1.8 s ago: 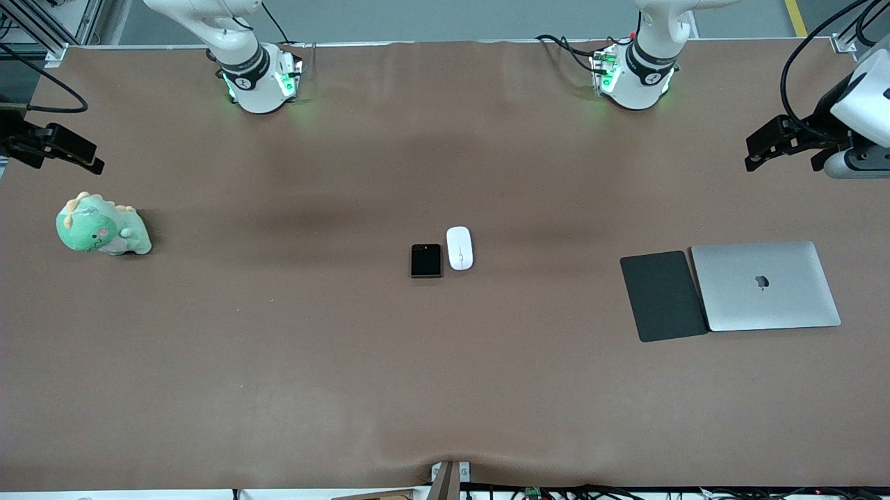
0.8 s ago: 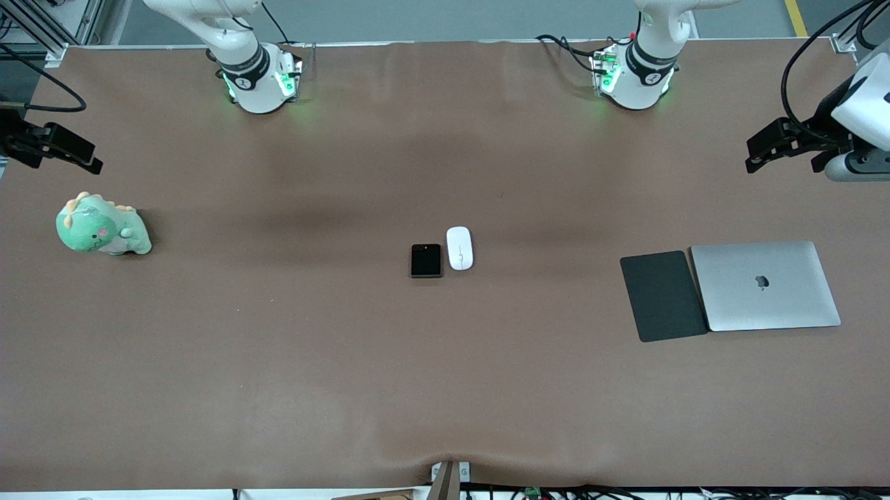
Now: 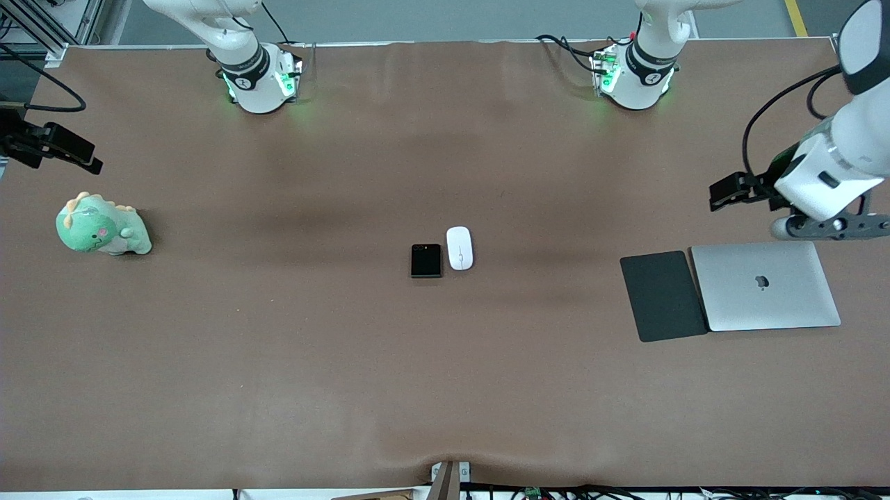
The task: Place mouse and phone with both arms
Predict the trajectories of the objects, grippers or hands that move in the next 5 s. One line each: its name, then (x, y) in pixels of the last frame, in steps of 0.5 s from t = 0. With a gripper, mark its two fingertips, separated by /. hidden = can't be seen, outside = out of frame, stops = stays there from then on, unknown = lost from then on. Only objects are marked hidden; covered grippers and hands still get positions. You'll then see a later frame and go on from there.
robot's left gripper: (713, 206)/(768, 206) (633, 235)/(682, 232) (551, 246)/(596, 241) (491, 252)/(531, 246) (459, 255)/(496, 249) (449, 257)/(483, 251) (444, 256)/(476, 251) (444, 254)/(474, 250) (446, 254)/(473, 250) (450, 258)/(472, 254) (474, 274)/(497, 270)
robot's right gripper: (43, 164)/(98, 169) (43, 164)/(98, 169) (48, 168)/(103, 173) (60, 179)/(113, 184) (71, 207)/(122, 213) (91, 222)/(140, 231) (100, 226)/(149, 235) (105, 229)/(154, 238) (150, 245)/(200, 249) (214, 287)/(260, 288) (271, 304)/(312, 301)

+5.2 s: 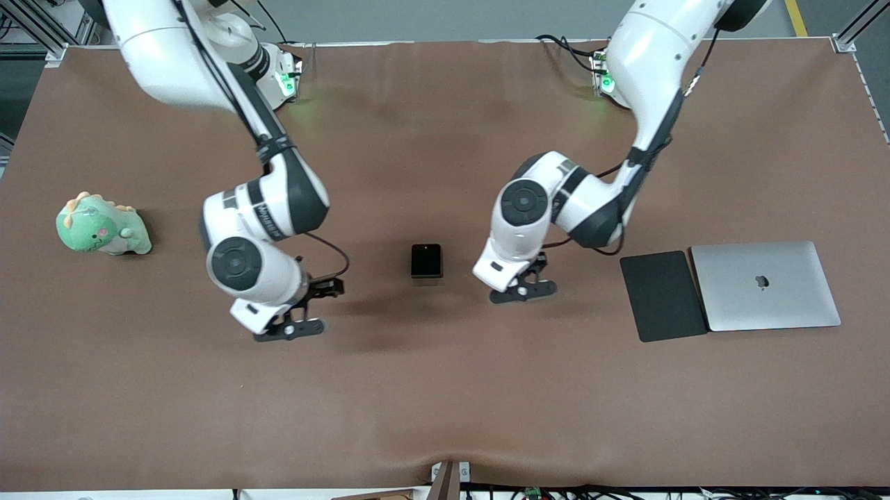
white computer mouse: hidden hidden (626, 290) (660, 292) (667, 296) stops
small black phone: (426, 260) (426, 260) (426, 260) (426, 260) hidden hidden hidden hidden hidden (366, 283) (318, 280)
robot's left gripper: (496, 281)/(521, 277) (547, 294)/(574, 293) (613, 301)/(640, 301) (654, 305)/(680, 303) (658, 304)/(682, 301) (656, 305)/(679, 301) (655, 304)/(678, 302) (655, 304)/(678, 302) (654, 306)/(677, 303) (653, 307)/(676, 304) (650, 312)/(686, 308)
robot's right gripper: (295, 298)/(336, 292) (387, 290)/(423, 276) (396, 280)/(431, 272) (403, 275)/(438, 268) (412, 272)/(447, 264) (409, 273)/(445, 266) (410, 273)/(445, 268) (410, 274)/(445, 270) (411, 277)/(440, 274) (369, 294)/(400, 294) (255, 303)/(289, 300)

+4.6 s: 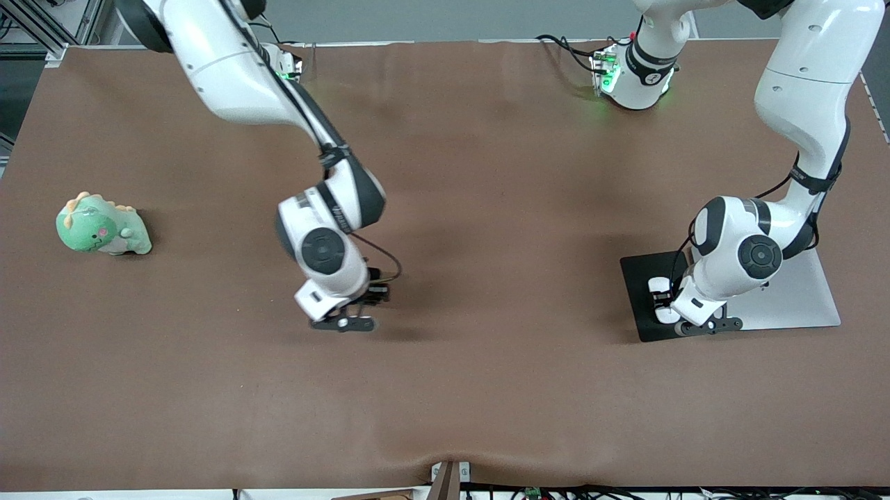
small black phone: (366, 283) (301, 279) (237, 274) (174, 269) (172, 265) stops
robot's left gripper: (652, 307)/(676, 305) (652, 313)/(688, 310) (686, 306)/(731, 302) (732, 271)/(788, 264) (753, 213)/(816, 209) (748, 172)/(812, 170) (733, 163)/(796, 163) (745, 162)/(807, 159) stops
robot's right gripper: (345, 298)/(378, 299) (236, 301)/(268, 297) (185, 291)/(214, 285) (160, 286)/(189, 281) (146, 278)/(175, 274) (154, 274)/(182, 271) (149, 273)/(183, 270) (147, 274)/(184, 269) (125, 258)/(167, 255) (88, 200)/(136, 198) (84, 164)/(135, 163)

